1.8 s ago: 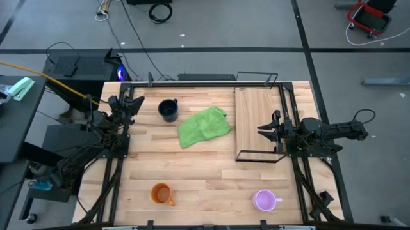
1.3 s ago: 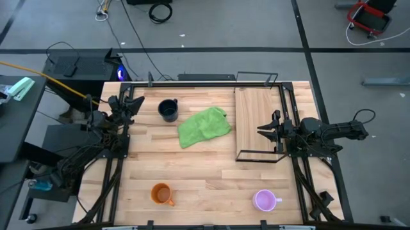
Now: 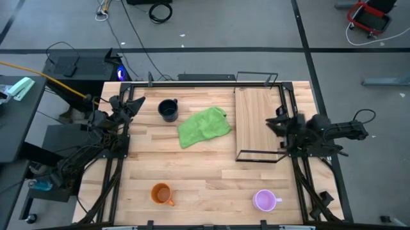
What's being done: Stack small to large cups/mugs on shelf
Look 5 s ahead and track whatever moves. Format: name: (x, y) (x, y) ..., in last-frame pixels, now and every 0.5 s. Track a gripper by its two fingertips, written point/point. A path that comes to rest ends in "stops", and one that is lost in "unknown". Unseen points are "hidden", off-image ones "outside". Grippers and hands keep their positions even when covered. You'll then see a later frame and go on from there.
robot's right gripper: (266, 123)/(266, 119) (319, 91)/(317, 87) (317, 83)/(315, 79) (293, 116)/(291, 113) (298, 135)/(297, 133) (280, 150)/(279, 147) (294, 183)/(292, 179) (281, 190)/(281, 185) (269, 194)/(269, 189) stops

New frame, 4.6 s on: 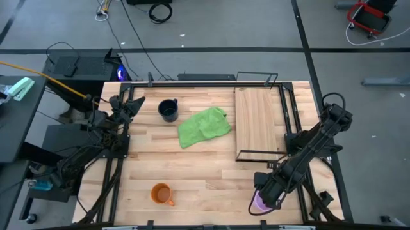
purple mug: (265, 201) (265, 201) (266, 201) (267, 199) (269, 195) (262, 182) (245, 144) (251, 96) (259, 77) (258, 84) (261, 95)
robot's right gripper: (269, 192)/(269, 188) (268, 193)/(268, 190) (266, 194)/(266, 190) (265, 194)/(265, 192) (267, 192)/(267, 192) (267, 170)/(267, 170) (248, 136)/(248, 135) (253, 83)/(253, 83) (264, 71)/(265, 71) (261, 77)/(261, 77) (262, 89)/(262, 89)

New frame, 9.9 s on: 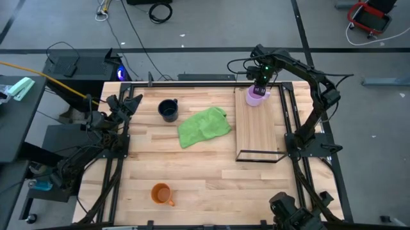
robot's left gripper: (143, 95)/(143, 96) (143, 95)/(143, 96) (142, 95)/(142, 95) (130, 95)/(130, 96) (123, 108)/(121, 110) (111, 114)/(110, 116) (125, 117)/(124, 118) (127, 106)/(127, 107) (137, 105)/(138, 105) (137, 117)/(137, 118) (133, 131)/(134, 132)
robot's right gripper: (255, 89)/(256, 86) (256, 86)/(257, 84) (258, 82)/(259, 80) (254, 86)/(255, 84) (253, 97)/(254, 95) (257, 104)/(258, 102) stops

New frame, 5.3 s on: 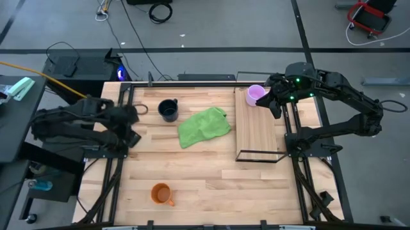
robot's left gripper: (136, 143)/(137, 144) (137, 163)/(138, 164) (138, 186)/(139, 187) (147, 199)/(148, 201) (149, 198)/(150, 200) stops
robot's right gripper: (256, 105)/(257, 103) (256, 105)/(257, 103) (257, 106)/(257, 104) (260, 109)/(261, 107) (273, 106)/(276, 105) (270, 111)/(273, 111) (272, 113)/(273, 113) (274, 111)/(274, 111) (274, 112)/(274, 112) (272, 113)/(272, 113) (267, 103)/(267, 103)

